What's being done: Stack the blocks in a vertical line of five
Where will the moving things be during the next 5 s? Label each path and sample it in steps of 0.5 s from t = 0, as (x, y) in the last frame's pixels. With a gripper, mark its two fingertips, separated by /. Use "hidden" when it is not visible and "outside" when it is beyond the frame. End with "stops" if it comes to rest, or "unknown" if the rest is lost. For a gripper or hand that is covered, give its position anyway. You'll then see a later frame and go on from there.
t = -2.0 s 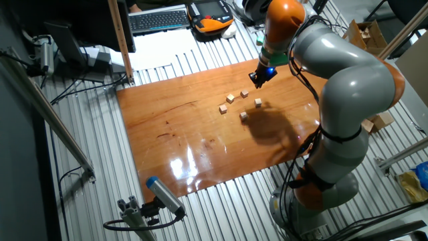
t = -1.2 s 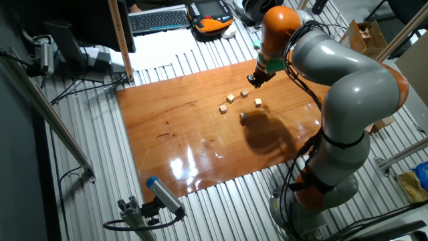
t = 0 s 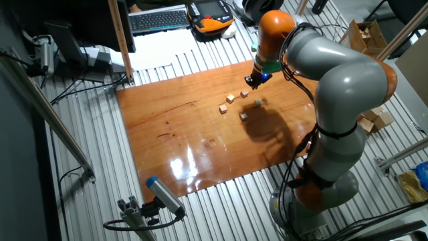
gripper: (253, 88)/(253, 88) (253, 89)/(253, 89) (252, 90)/(252, 90) (249, 93)/(249, 93) (248, 97)/(248, 97) (246, 101)/(246, 101) (246, 104)/(246, 104) (245, 106)/(245, 106) (244, 108)/(244, 108) stops

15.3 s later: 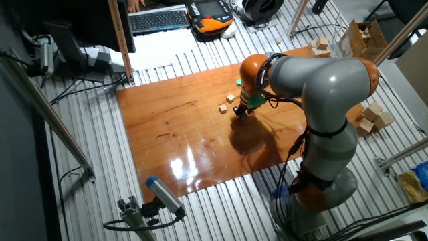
small wooden cube: (244, 116) (244, 116) (244, 116) (244, 116) (244, 116) (244, 116) (244, 116) (246, 114) (250, 109) (255, 103) (257, 100)
gripper: (241, 115)/(246, 113) (240, 116)/(245, 114) (240, 116)/(245, 114) (240, 116)/(245, 114) (240, 116)/(245, 115) (240, 116)/(245, 115) (242, 116)/(244, 115) (242, 115)/(244, 114) (247, 109)/(249, 108) (252, 103)/(254, 102) (255, 99)/(257, 99)

